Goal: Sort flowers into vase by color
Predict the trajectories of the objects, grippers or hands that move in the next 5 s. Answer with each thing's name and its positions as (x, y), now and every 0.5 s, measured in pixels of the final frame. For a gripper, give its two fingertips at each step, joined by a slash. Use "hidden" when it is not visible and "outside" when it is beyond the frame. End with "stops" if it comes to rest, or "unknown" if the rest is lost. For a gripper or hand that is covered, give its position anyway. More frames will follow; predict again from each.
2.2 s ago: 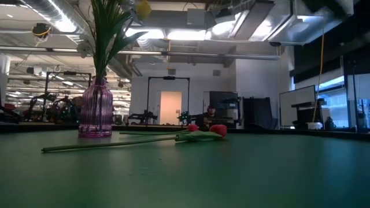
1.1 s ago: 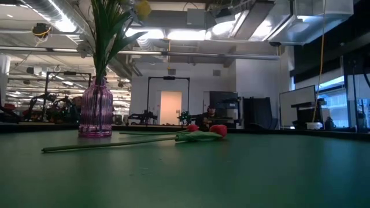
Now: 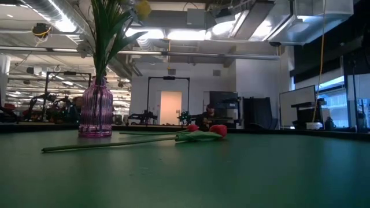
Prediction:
red tulip with leaves: (151, 139) (151, 139) (151, 139) (151, 139) (151, 139) (151, 139) (159, 119) (169, 58) (173, 12) (187, 13) hidden
left gripper: outside outside outside (239, 64)/(255, 52) (199, 114)/(215, 115) (184, 129)/(198, 132) (186, 118)/(196, 119) (194, 87)/(201, 88) outside outside outside

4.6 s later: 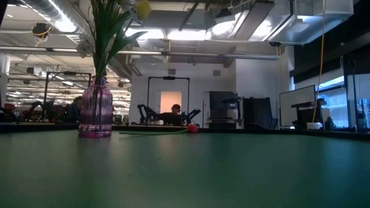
red tulip with leaves: (190, 13) hidden hidden hidden hidden hidden (105, 29) (105, 32) (105, 32) (111, 40) (113, 42)
pink ribbed glass vase: (97, 109) (97, 109) (97, 109) (97, 109) (97, 109) (97, 109) (97, 109) (97, 109) (97, 109) (106, 109) (109, 109)

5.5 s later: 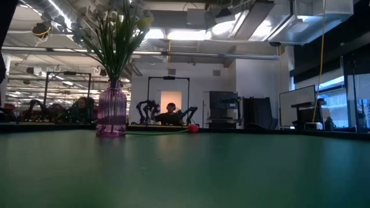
red tulip with thin stem: (164, 132) (164, 132) (164, 132) (164, 132) (164, 132) (165, 131) (168, 95) (163, 26) hidden hidden hidden
left gripper: outside (175, 74)/(185, 70) (173, 113)/(183, 112) (165, 128)/(173, 129) (162, 131)/(170, 132) (162, 132)/(167, 133) (165, 97)/(170, 97) (159, 32)/(164, 32) outside outside outside

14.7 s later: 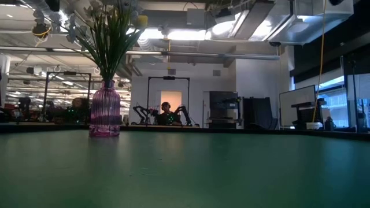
left gripper: outside outside (75, 35)/(50, 17) (77, 49)/(70, 33) (83, 58)/(87, 46) (90, 59)/(93, 52) (97, 60)/(99, 57) (99, 69)/(100, 66) (100, 76)/(101, 74) (97, 69)/(98, 67) (93, 63)/(94, 59)
right gripper: outside outside outside outside outside outside (277, 13)/(280, 10) (280, 17)/(282, 14) (282, 19)/(284, 16) (289, 10)/(292, 8) (294, 11)/(297, 9)

